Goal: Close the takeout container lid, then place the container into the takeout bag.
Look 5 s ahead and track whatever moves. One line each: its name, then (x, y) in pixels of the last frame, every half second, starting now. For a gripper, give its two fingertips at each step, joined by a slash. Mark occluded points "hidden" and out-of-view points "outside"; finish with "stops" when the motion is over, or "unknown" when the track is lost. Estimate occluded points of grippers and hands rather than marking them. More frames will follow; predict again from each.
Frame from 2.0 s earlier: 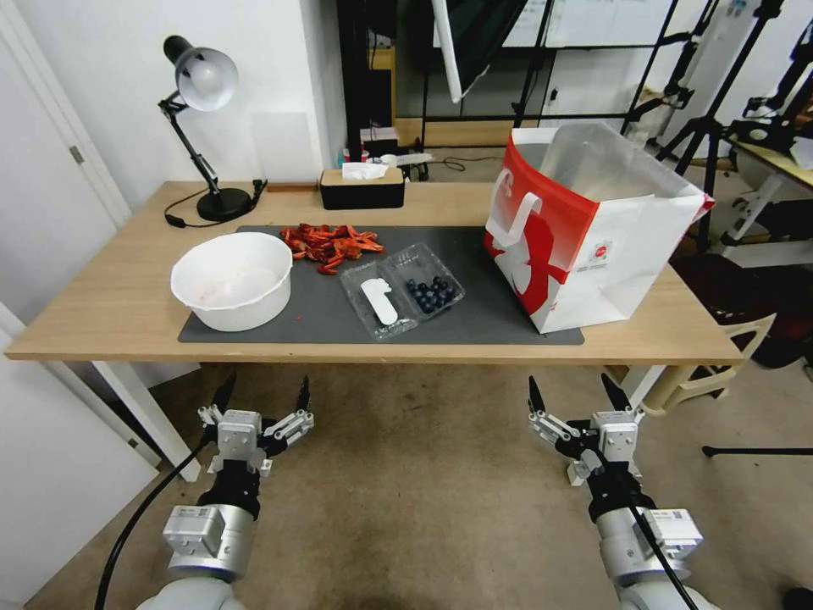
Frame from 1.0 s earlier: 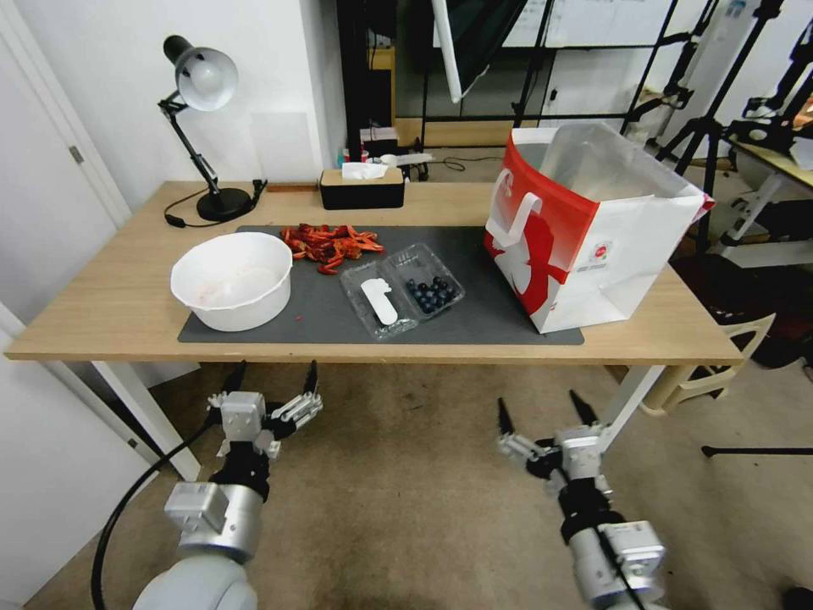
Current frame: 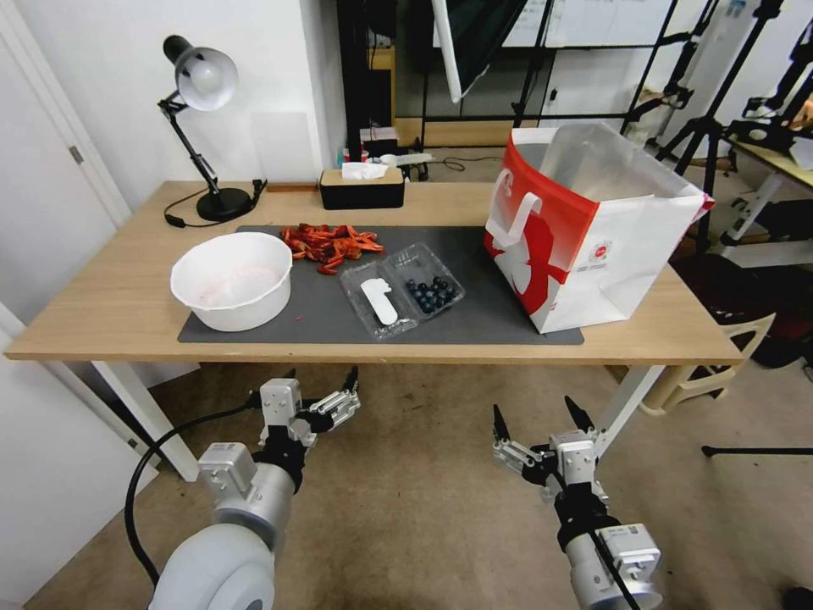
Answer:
robot's left gripper: (297, 371)/(356, 367) (293, 378)/(352, 374) (286, 382)/(345, 377) (270, 388)/(329, 381) (265, 390)/(324, 382) (264, 391)/(323, 383) (261, 390)/(320, 382) (260, 391)/(319, 382) stops
robot's right gripper: (564, 399)/(495, 408) (560, 389)/(495, 393) (524, 361)/(473, 355) (456, 330)/(421, 311) (432, 328)/(398, 301) (420, 330)/(385, 304) (411, 328)/(375, 304) (402, 325)/(364, 303) (389, 317)/(350, 296) (379, 316)/(339, 297) (372, 321)/(331, 303)

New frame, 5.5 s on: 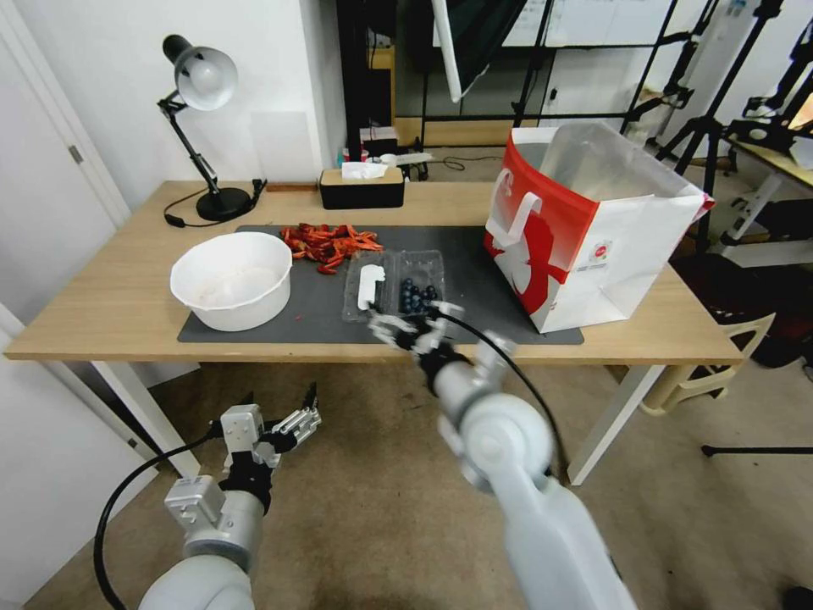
robot's left gripper: (255, 393)/(314, 383) (264, 393)/(323, 384) (276, 394)/(333, 385) (318, 357)/(347, 322) (342, 339)/(360, 298) (367, 326)/(387, 286) (376, 327)/(397, 288) (379, 327)/(400, 288) (377, 327)/(399, 289) (376, 322)/(397, 283) (376, 300)/(406, 271)
robot's right gripper: (420, 317)/(375, 304) (527, 337)/(468, 340) (565, 385)/(502, 384) (555, 386)/(492, 386) (551, 387)/(488, 388) stops

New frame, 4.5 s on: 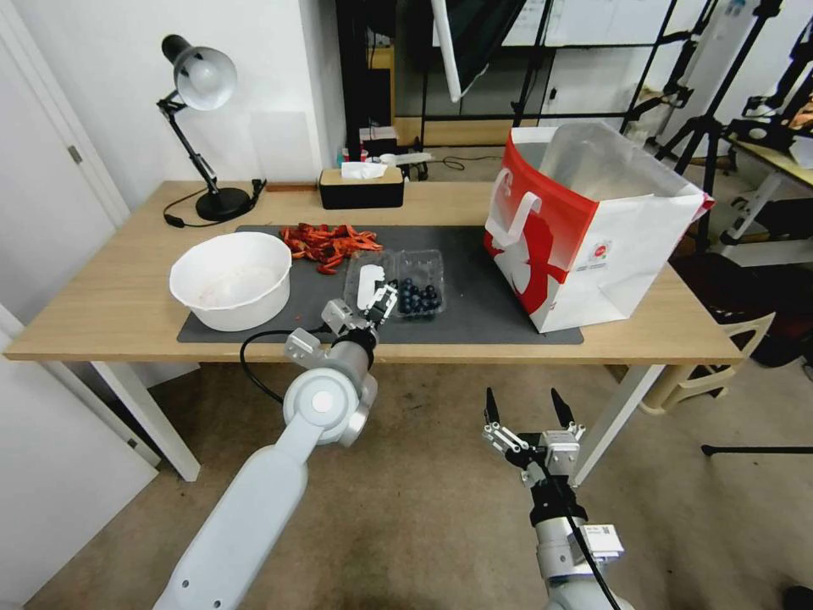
clear plastic takeout container with blueberries: (394, 286) (398, 278) (406, 275) (415, 277) (420, 279) stops
robot's left gripper: (376, 322)/(397, 283) (376, 300)/(406, 271) (375, 279)/(416, 264) (396, 270)/(435, 255) (423, 286)/(452, 259) (426, 298)/(452, 268) (432, 292)/(444, 279) (436, 292)/(436, 292) (432, 295)/(432, 294) stops
robot's right gripper: (551, 390)/(489, 391) (549, 393)/(488, 393) (550, 393)/(488, 393) (550, 393)/(487, 393) (549, 394)/(487, 394) (548, 392)/(486, 393) (537, 355)/(489, 344) (499, 309)/(478, 280) (474, 290)/(448, 260) (453, 292)/(422, 263) (444, 299)/(410, 272)

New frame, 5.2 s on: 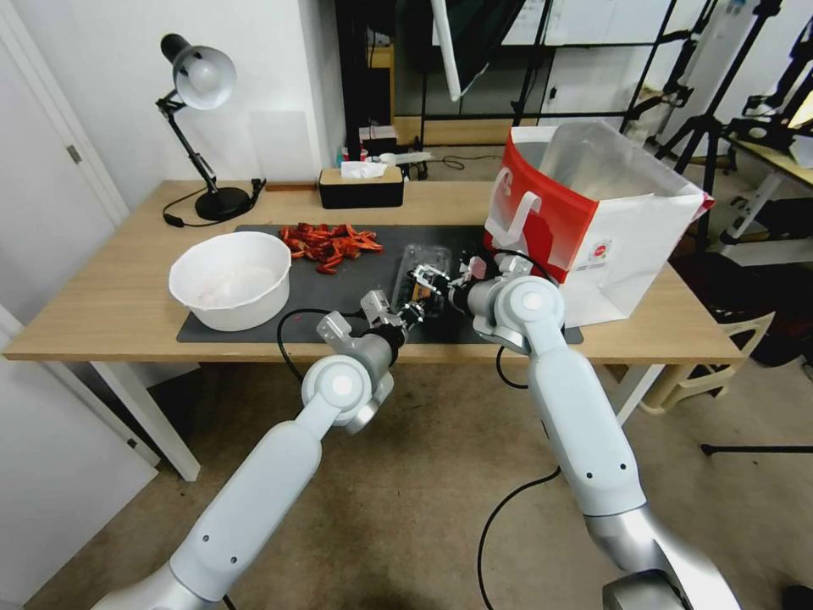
clear plastic takeout container with blueberries: (420, 283) (419, 284) (418, 285) (420, 285) (417, 279) (409, 264) (420, 208) (518, 135) (610, 88) (606, 137) hidden
robot's left gripper: (429, 299)/(429, 299) (426, 298)/(427, 298) (424, 297)/(424, 297) (415, 293)/(415, 293) (381, 294)/(381, 294) (319, 329)/(342, 326) (276, 346)/(327, 341) (263, 361)/(315, 354) (275, 367)/(324, 356) stops
robot's right gripper: (444, 301)/(410, 274) (439, 302)/(412, 281) (432, 297)/(423, 291) (428, 292)/(428, 292) (427, 285)/(427, 285) (420, 267)/(420, 267) (420, 235)/(419, 235) (517, 117)/(517, 117) (629, 100)/(629, 100) (631, 149)/(618, 138) (634, 148)/(596, 121)

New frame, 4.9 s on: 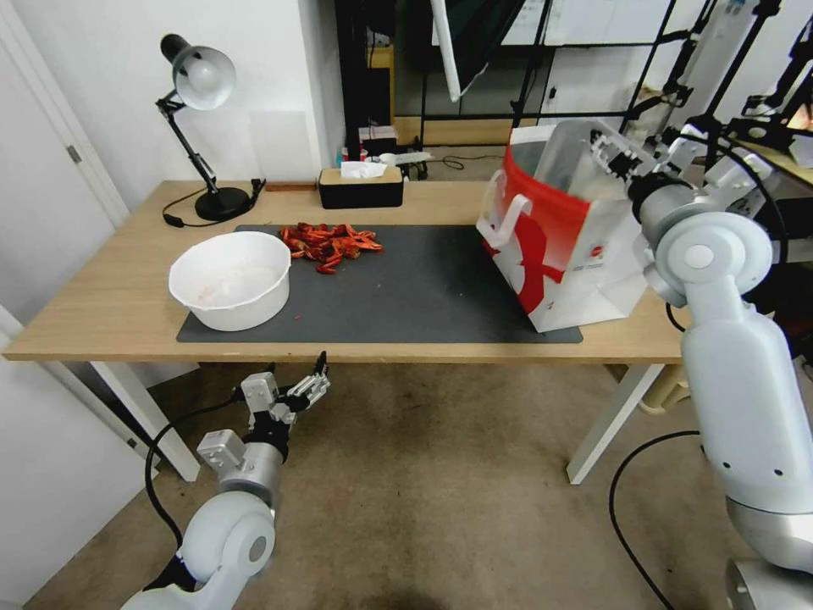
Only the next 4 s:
robot's right gripper: (632, 156)/(599, 131) (618, 108)/(563, 95) (575, 212)/(514, 218) (573, 332)/(512, 333) (568, 373)/(509, 368) (558, 373)/(502, 367) stops

